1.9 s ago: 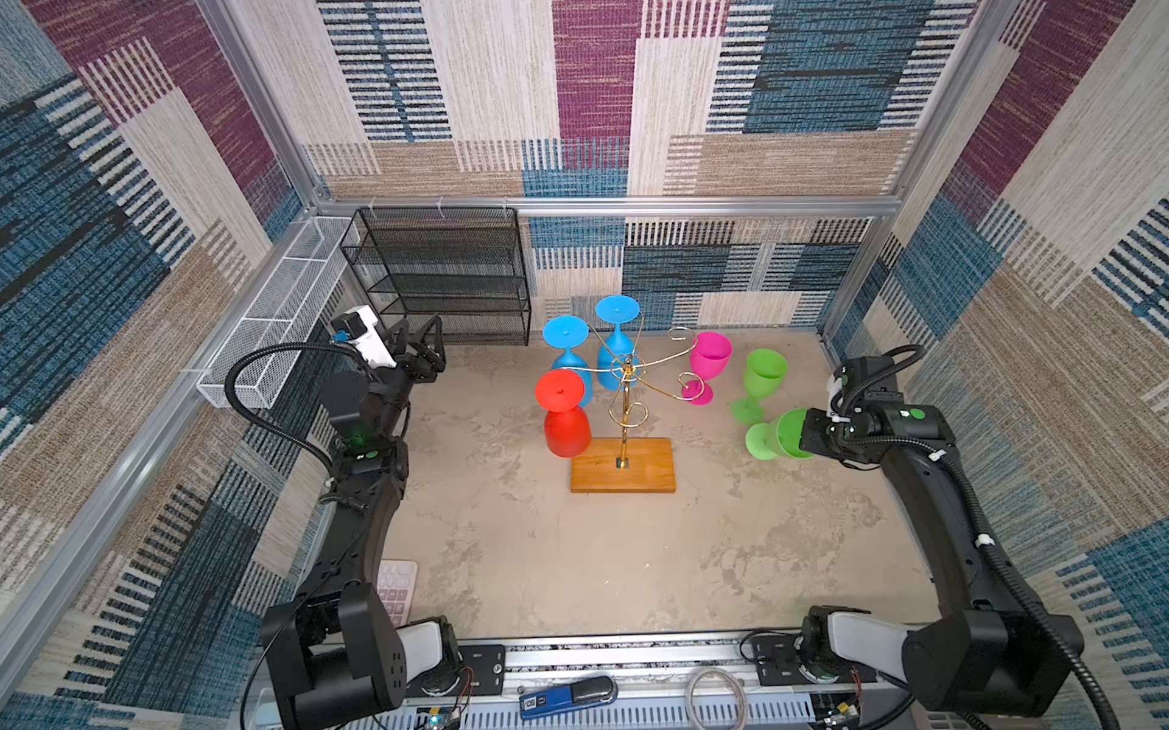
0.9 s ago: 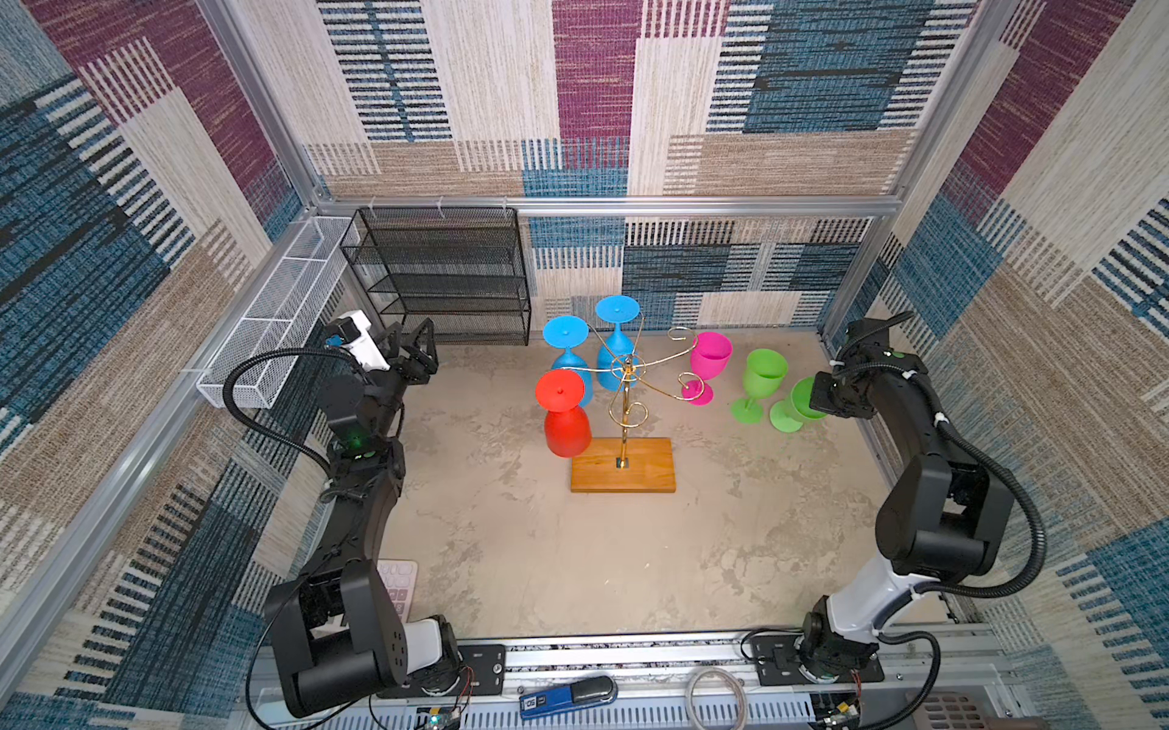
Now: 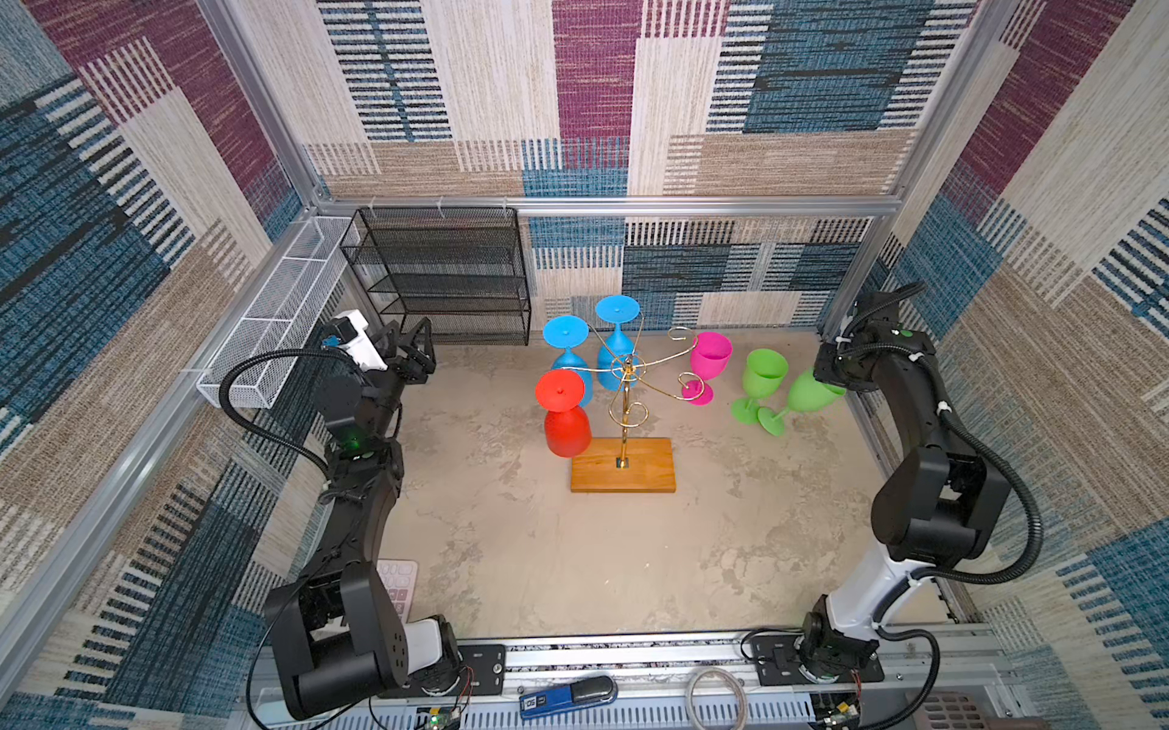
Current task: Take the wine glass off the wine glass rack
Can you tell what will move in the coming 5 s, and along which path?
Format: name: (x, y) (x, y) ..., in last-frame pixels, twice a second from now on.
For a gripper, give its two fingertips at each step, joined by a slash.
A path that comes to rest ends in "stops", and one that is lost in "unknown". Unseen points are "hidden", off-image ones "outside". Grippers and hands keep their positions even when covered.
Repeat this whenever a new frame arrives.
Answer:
robot's left gripper: (396, 323)/(427, 320) (397, 322)/(427, 320) (395, 317)/(425, 313) (445, 325)/(452, 318) (495, 401)/(508, 395) (531, 416)/(543, 407) (539, 402)/(547, 393) (544, 391)/(548, 387) (545, 387)/(546, 385) (543, 385)/(543, 384) (542, 377)/(543, 376)
robot's right gripper: (821, 372)/(840, 377) (815, 378)/(831, 382) (813, 341)/(841, 350) (765, 300)/(806, 304) (731, 294)/(772, 285) (719, 305)/(760, 293) stops

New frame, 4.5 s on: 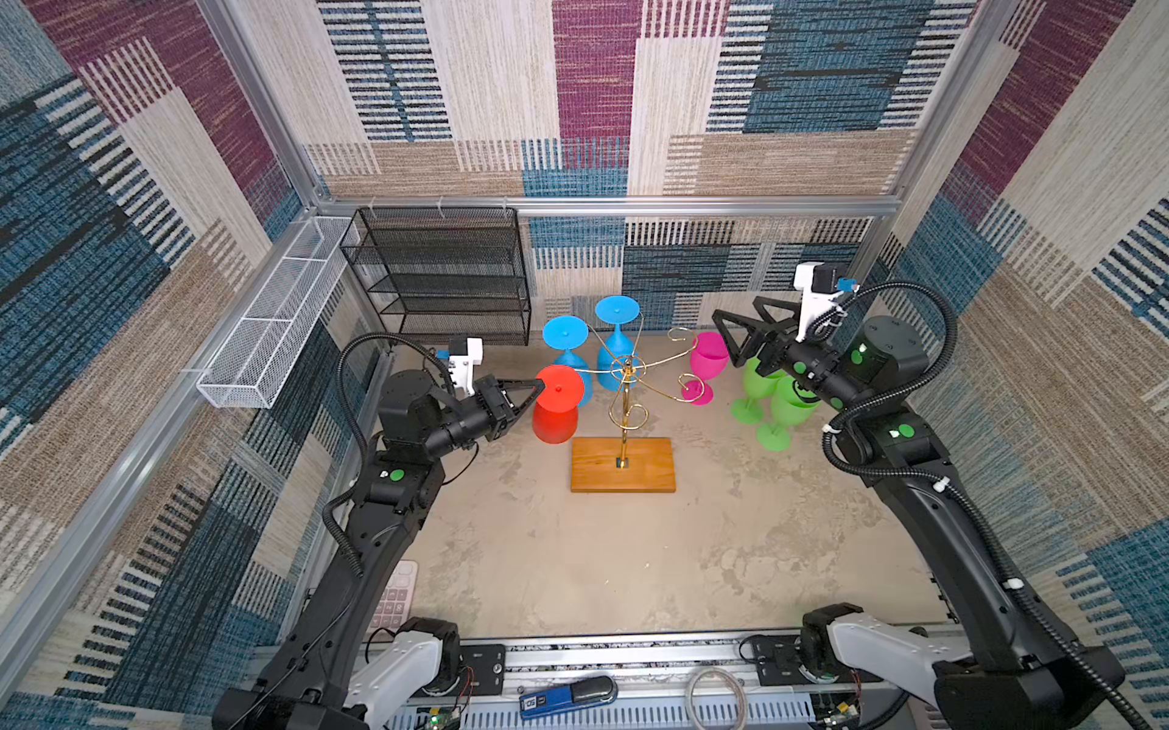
red wine glass: (557, 405) (556, 396) (555, 390) (565, 387) (570, 392) (572, 398) (575, 404) (578, 400) (580, 396) (574, 400) (563, 410)
robot's left gripper: (543, 385)/(543, 384) (542, 377)/(543, 376) (540, 368)/(540, 367) (550, 362)/(550, 361) (563, 368)/(563, 367) (563, 384)/(563, 384) (564, 384)/(564, 383) (566, 374)/(567, 373) (567, 371)/(567, 371) (563, 377)/(564, 376) (559, 388)/(560, 387)

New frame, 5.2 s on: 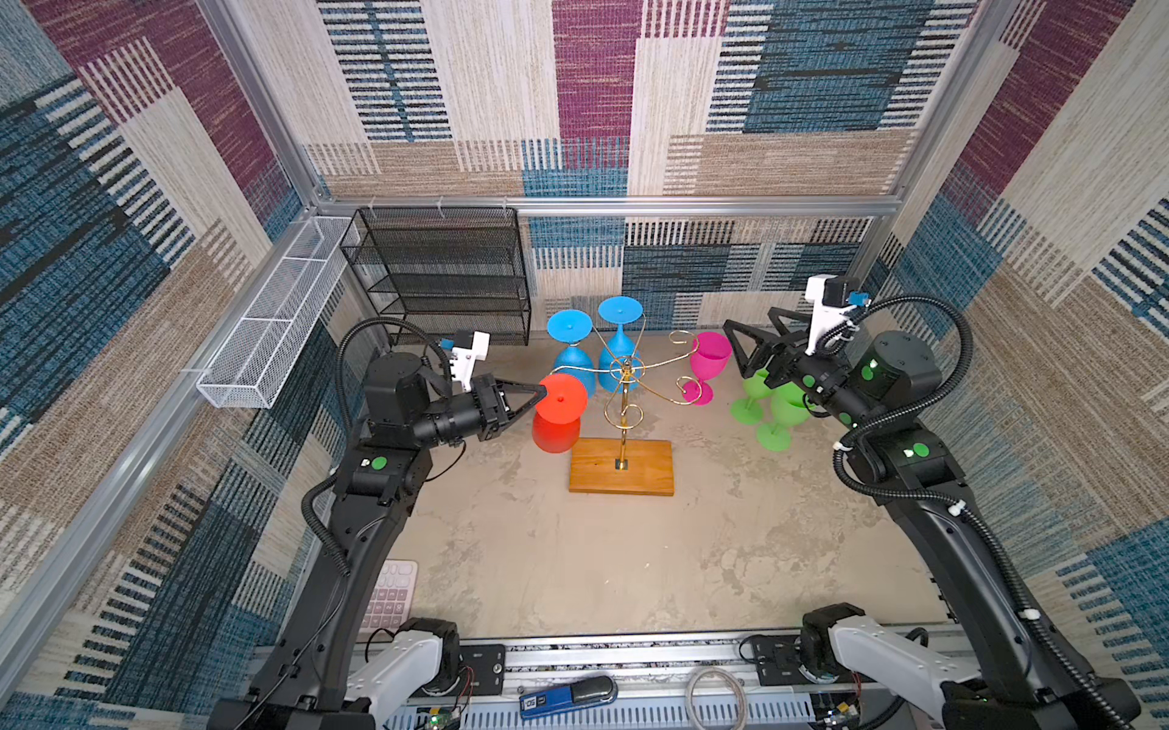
red wine glass: (559, 414) (503, 387) (471, 308) (514, 271) (549, 269) (559, 260) (568, 249) (591, 240) (597, 269) (593, 290) (587, 304)
robot's left gripper: (544, 391)/(545, 391) (485, 387)/(486, 387) (418, 273)/(418, 272) (479, 250)/(478, 249) (505, 250)/(504, 249) (513, 248)/(512, 247) (516, 250)/(508, 241) (508, 263)/(509, 260) (494, 259)/(519, 282) (519, 255)/(539, 283) (524, 258)/(543, 287)
robot's right gripper: (726, 323)/(768, 312) (728, 319)/(772, 305) (690, 322)/(732, 291) (597, 336)/(634, 280) (561, 313)/(596, 257) (539, 293)/(576, 242) (545, 293)/(575, 251) (581, 275)/(616, 244) (587, 304)/(619, 276) (578, 333)/(606, 304) (572, 346)/(597, 318)

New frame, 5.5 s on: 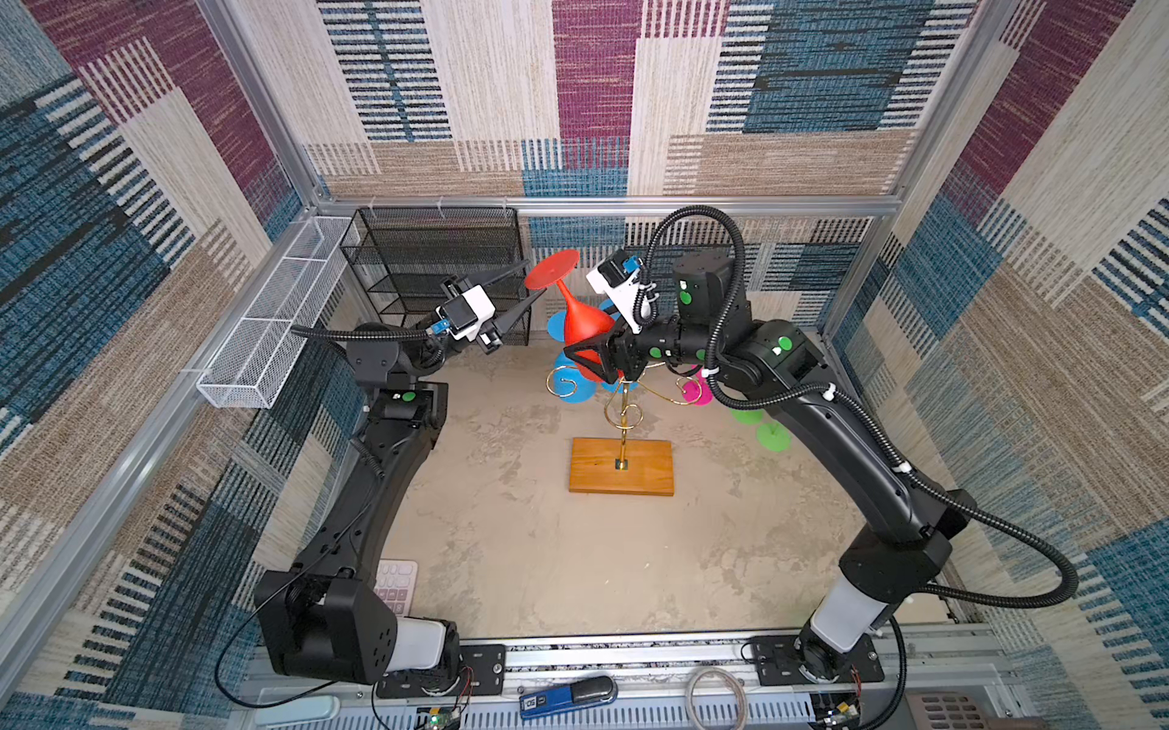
red wine glass: (581, 318) (581, 323) (586, 303) (570, 293) (565, 295) (566, 301) (574, 295) (661, 272) (766, 314) (751, 377) (732, 407)
robot's left gripper: (529, 262)/(545, 288) (539, 277)/(541, 281) (522, 263)/(523, 265) (501, 268)/(502, 270) (498, 274)/(499, 276) (501, 278)/(502, 280) (495, 277)/(508, 288) (463, 281)/(493, 296) (419, 300)/(456, 305) (408, 321)/(443, 323) (397, 324)/(431, 326)
robot's right gripper: (566, 351)/(590, 322) (563, 354)/(587, 326) (583, 359)/(615, 317) (638, 356)/(675, 312) (627, 325)/(653, 297) (605, 300)/(616, 287) (611, 293)/(612, 292) (711, 271)/(714, 270) (810, 324)/(813, 325) (778, 384)/(781, 384) (758, 410)/(760, 409)

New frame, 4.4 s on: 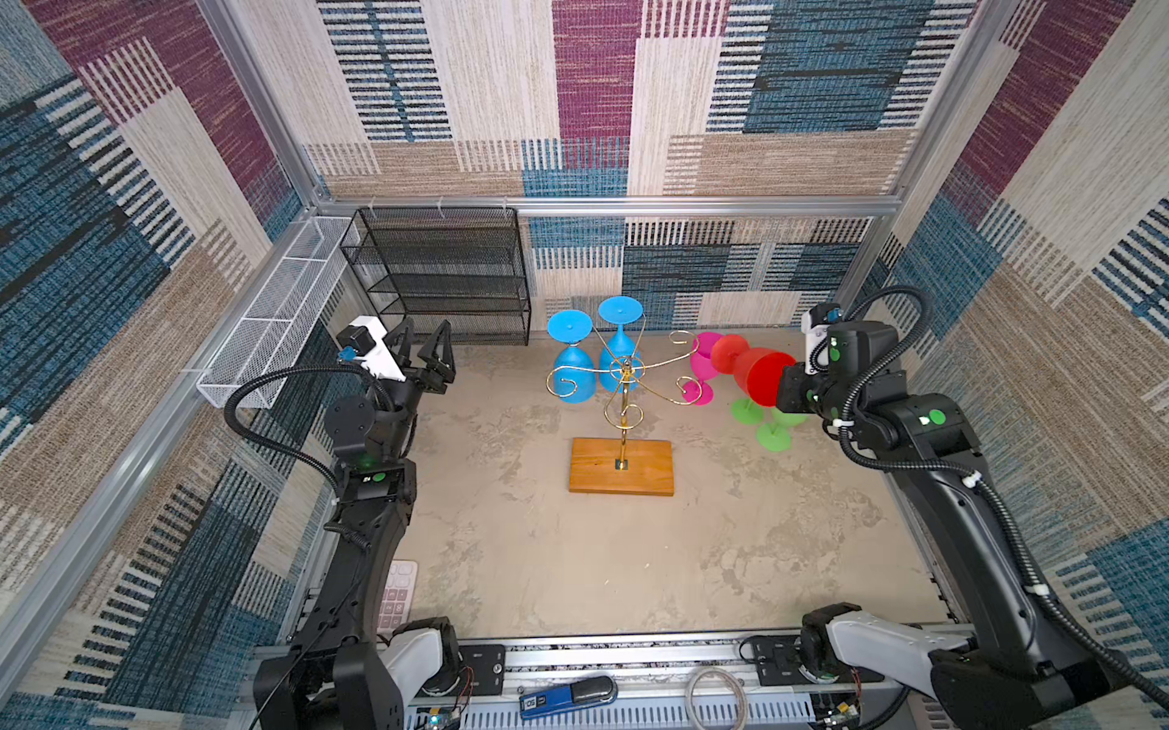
red wine glass: (756, 370) (734, 402) (724, 421) stops
robot's left gripper: (411, 320)/(446, 322) (397, 324)/(431, 326) (402, 326)/(436, 329) (404, 327)/(438, 331) (404, 327)/(438, 331) (421, 310)/(446, 311) (505, 323)/(514, 320) (535, 328)/(543, 321) (553, 326)/(561, 318) stops
robot's right gripper: (786, 375)/(789, 375) (761, 403)/(763, 403) (745, 417)/(748, 417) (742, 425)/(744, 424) (732, 407)/(752, 405) (721, 356)/(765, 352) (713, 324)/(753, 318) (717, 324)/(759, 311) stops

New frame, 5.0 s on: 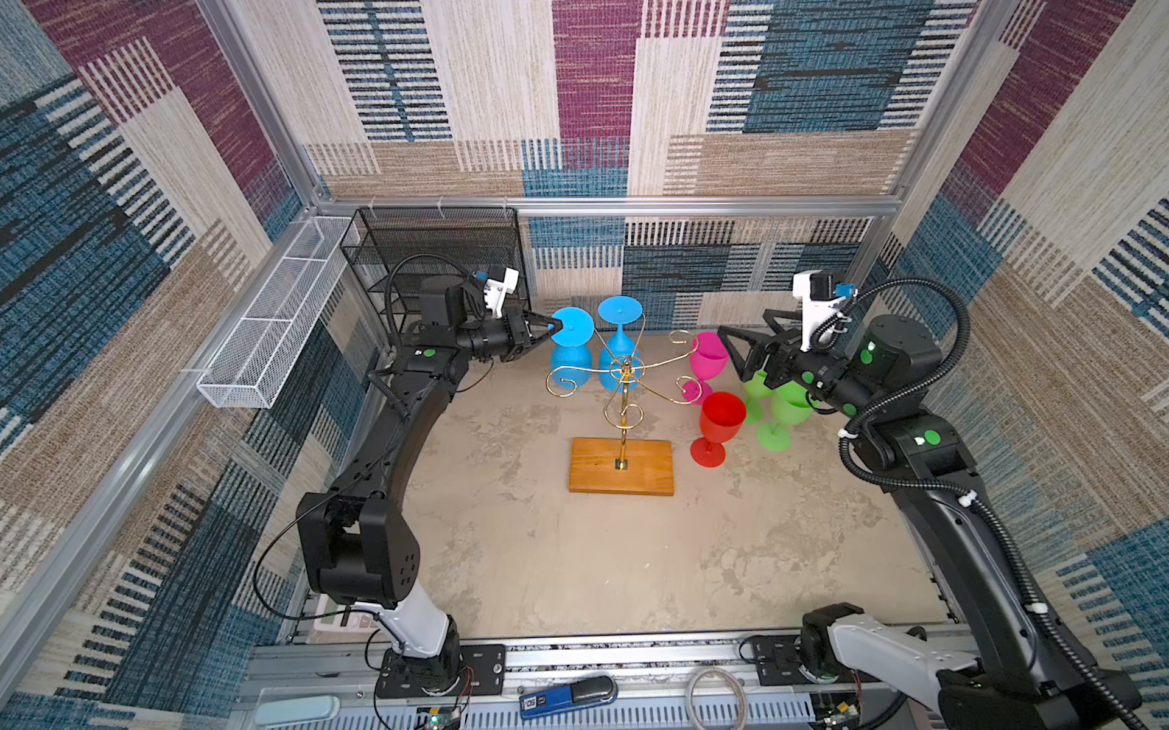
blue wine glass: (572, 350) (568, 344) (570, 339) (573, 335) (580, 336) (583, 345) (573, 354) (546, 358) (495, 312) (486, 261) (537, 257)
robot's left gripper: (561, 327)/(563, 325) (563, 325)/(563, 324) (562, 319)/(563, 319) (563, 315)/(563, 314) (572, 317)/(572, 316) (574, 326)/(574, 326) (568, 338)/(568, 337) (537, 341)/(537, 341) (476, 297)/(476, 297) (462, 252)/(462, 252) (510, 245)/(510, 244)
robot's right gripper: (721, 329)/(764, 314) (722, 330)/(766, 315) (725, 331)/(768, 316) (726, 331)/(770, 315) (728, 331)/(772, 315) (730, 331)/(774, 316) (730, 333)/(775, 318) (729, 335)/(774, 320) (721, 335)/(765, 317) (650, 327)/(690, 292) (611, 317)/(654, 269)

